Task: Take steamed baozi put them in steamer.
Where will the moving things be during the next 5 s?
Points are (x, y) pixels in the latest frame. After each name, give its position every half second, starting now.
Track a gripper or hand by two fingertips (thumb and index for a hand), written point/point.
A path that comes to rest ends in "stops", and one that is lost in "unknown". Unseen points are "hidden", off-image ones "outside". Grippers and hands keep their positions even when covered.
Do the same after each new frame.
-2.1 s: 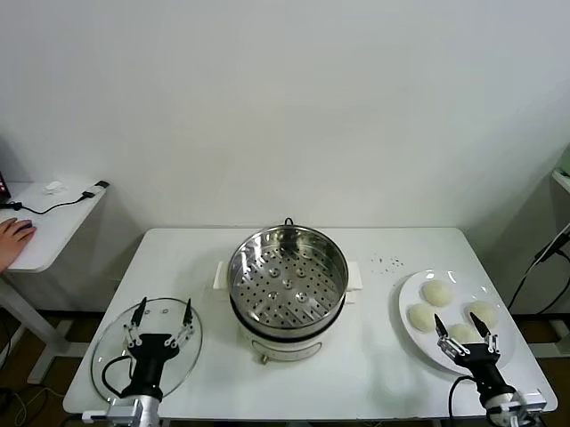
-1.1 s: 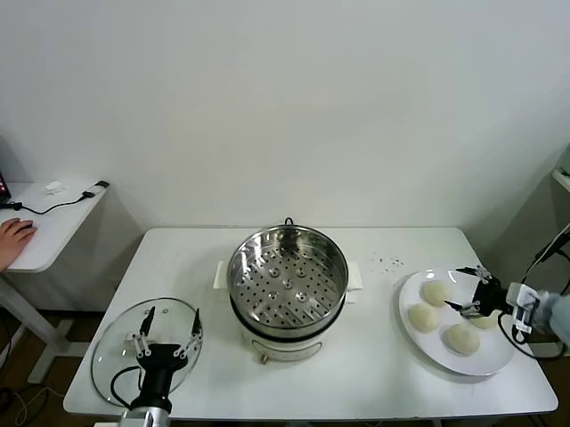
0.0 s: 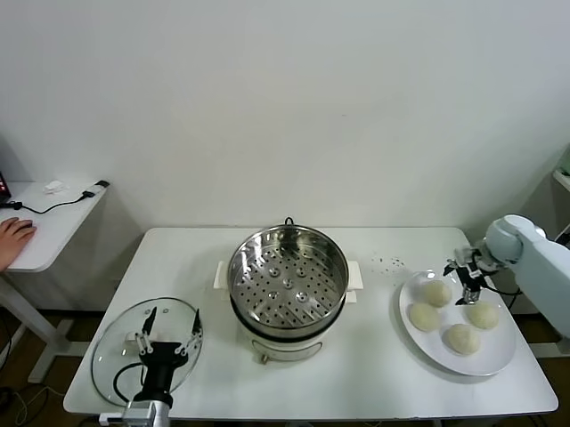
white baozi: (436, 292) (436, 292) (436, 280) (426, 257) (363, 228) (301, 231) (288, 258) stops
robot's left gripper: (154, 306)/(196, 307) (153, 308)/(195, 309) (152, 309)/(193, 310) (151, 310)/(193, 311) (158, 313)/(199, 315) (157, 315)/(199, 318) (155, 319)/(196, 322) (155, 321)/(196, 323) (153, 322)/(194, 324) (147, 322)/(189, 324) (149, 325)/(191, 327)
robot's right gripper: (440, 279)/(451, 308) (435, 284)/(444, 307) (438, 285)/(447, 304) (410, 235)/(425, 252) (328, 203)/(350, 212) (284, 241)/(307, 243) (279, 262)/(302, 261) (273, 252)/(306, 252) (315, 217)/(348, 234) (398, 236)/(407, 270) (432, 287)/(439, 319)

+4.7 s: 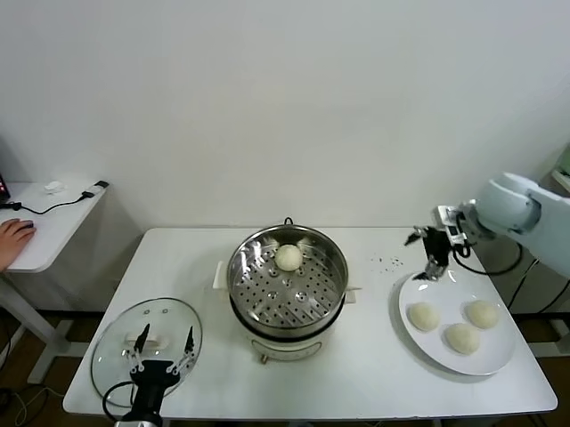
white baozi: (424, 317) (424, 317) (424, 317) (423, 316) (409, 278) (375, 230) (295, 232) (274, 245) (268, 262) (261, 278) (260, 281)
robot's left gripper: (148, 322)/(190, 324) (148, 327)/(190, 329) (146, 329)/(188, 331) (146, 331)/(187, 333) (146, 334)/(188, 337) (153, 335)/(195, 338) (158, 333)/(199, 337) (158, 335)/(199, 340) (159, 335)/(200, 339) (160, 334)/(201, 339) (162, 331)/(203, 335)
robot's right gripper: (416, 265)/(423, 299) (430, 293)/(437, 324) (425, 305)/(432, 333) (424, 310)/(429, 329) (421, 277)/(425, 295) (361, 207)/(363, 225) (285, 227)/(287, 246) (265, 266)/(267, 285) (264, 270)/(267, 298) (287, 246)/(295, 277) (365, 244)/(377, 278)

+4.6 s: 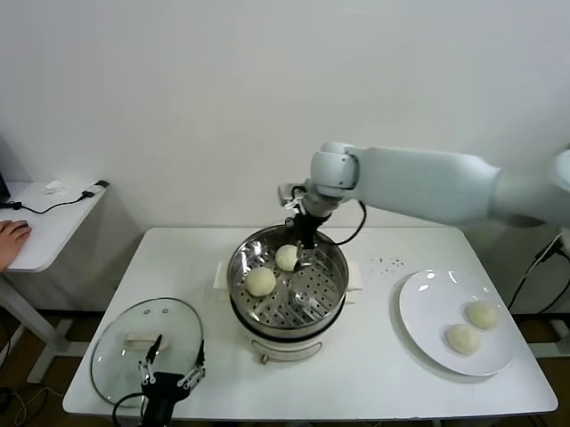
white baozi: (462, 338) (462, 338) (462, 338) (462, 338) (462, 338) (461, 337) (447, 309) (433, 280) (387, 262) (318, 250) (300, 287)
robot's left gripper: (160, 333)/(201, 338) (162, 331)/(203, 335) (161, 331)/(202, 336) (157, 335)/(198, 339) (156, 340)/(197, 344) (156, 342)/(197, 346) (155, 344)/(197, 348) (156, 344)/(197, 348) (160, 347)/(201, 352) (155, 347)/(197, 351) (153, 349)/(194, 352)
robot's right gripper: (298, 241)/(307, 272) (381, 251)/(393, 286) (439, 291)/(453, 326) (461, 317)/(477, 352) (457, 323)/(473, 356) (459, 329)/(471, 354) (461, 328)/(472, 351) (434, 289)/(450, 309) (365, 216)/(387, 229) (297, 243)/(323, 249) (290, 293)/(315, 295)

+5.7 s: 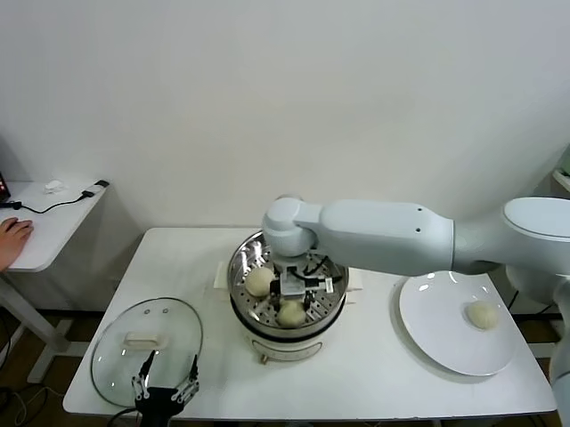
white baozi: (482, 314) (482, 314) (482, 314) (482, 314) (482, 314) (482, 314) (482, 314) (481, 311) (470, 293) (406, 239) (344, 229)
human hand: (1, 228)/(17, 218) (1, 228)/(17, 218) (1, 228)/(17, 218) (1, 228)/(15, 218) (1, 232)/(14, 222) (0, 239)/(12, 230) (0, 255)/(10, 248) (0, 256)/(8, 250) outside outside (0, 223)/(8, 213)
robot's right gripper: (280, 315)/(307, 314) (274, 305)/(311, 304) (298, 238)/(330, 258) (407, 227)/(420, 260) (469, 270)/(479, 303) (489, 299)/(499, 331) (479, 303)/(488, 334) (481, 309)/(486, 325) (471, 291)/(475, 305) (404, 234)/(406, 248) (341, 228)/(343, 242)

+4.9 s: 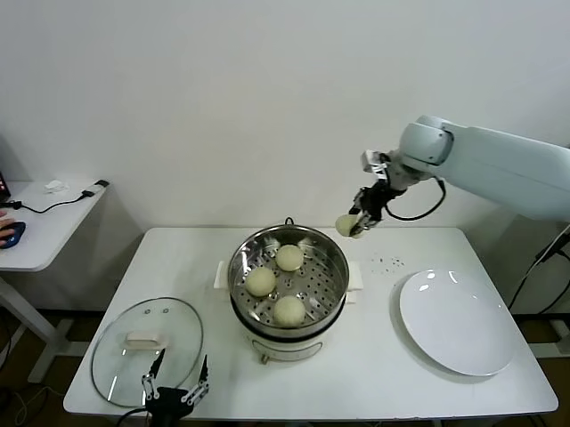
white baozi: (348, 225) (314, 252) (316, 278) (322, 279) stops
human hand: (0, 222)/(6, 212) (2, 227)/(23, 220) (0, 231)/(20, 229) (0, 231)/(20, 230) (0, 231)/(20, 230) (0, 230)/(16, 224) (0, 230)/(16, 224) outside outside outside outside
robot's left gripper: (163, 347)/(204, 352) (164, 344)/(205, 350) (164, 343)/(204, 349) (165, 342)/(206, 349) (163, 341)/(204, 347) (159, 340)/(200, 345) (153, 334)/(195, 340) (141, 323)/(180, 337) (126, 319)/(143, 341) (133, 320)/(141, 342) (142, 312)/(147, 333)
robot's right gripper: (346, 225)/(349, 240) (317, 252)/(319, 267) (318, 275)/(321, 291) (320, 266)/(327, 295) (317, 249)/(325, 280) (313, 213)/(312, 248) (338, 188)/(319, 219) (384, 209)/(356, 229) (421, 243)/(390, 255) (431, 252)/(399, 262) (438, 256)/(406, 265)

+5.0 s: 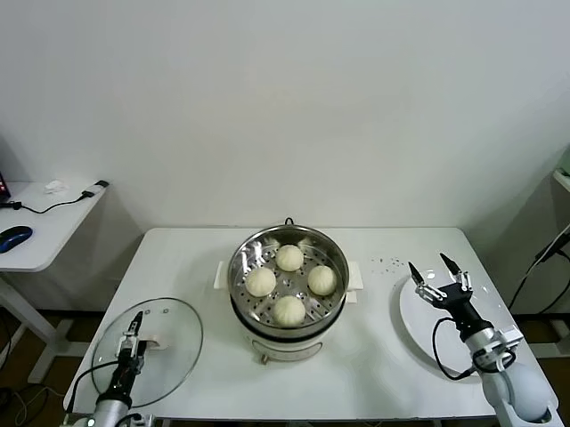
glass lid with white handle: (146, 351) (151, 349) (144, 341) (136, 322) (135, 288) (194, 270) (259, 264) (277, 267) (283, 272) (289, 277) (289, 277)
robot's left gripper: (142, 312)/(147, 333) (149, 307)/(152, 321) (150, 309)/(151, 311) (127, 293)/(128, 295) (119, 253)/(120, 255) (191, 230)/(192, 232) (256, 223)/(257, 225) (288, 232)/(288, 234) (290, 238)/(291, 241) (288, 238)/(288, 241) (284, 238)/(286, 252)
robot's right gripper: (438, 256)/(406, 265) (442, 261)/(410, 270) (445, 263)/(413, 272) (447, 261)/(415, 269) (447, 257)/(415, 267) (446, 258)/(414, 267) (453, 262)/(421, 270) (458, 265)/(426, 273) stops

